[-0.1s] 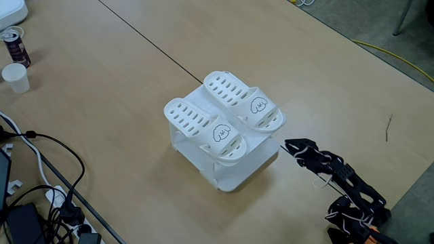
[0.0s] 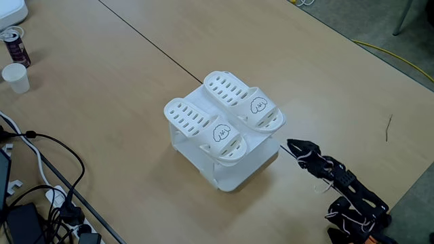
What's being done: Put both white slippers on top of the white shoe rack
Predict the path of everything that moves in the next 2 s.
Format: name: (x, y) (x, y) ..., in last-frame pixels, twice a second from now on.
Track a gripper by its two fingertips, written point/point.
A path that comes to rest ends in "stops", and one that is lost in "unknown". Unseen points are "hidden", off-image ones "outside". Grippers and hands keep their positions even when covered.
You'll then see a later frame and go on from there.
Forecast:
gripper: (288, 140)/(288, 140) (318, 138)/(317, 138) (374, 174)/(374, 174) (388, 189)/(387, 189) (388, 190)/(388, 189)

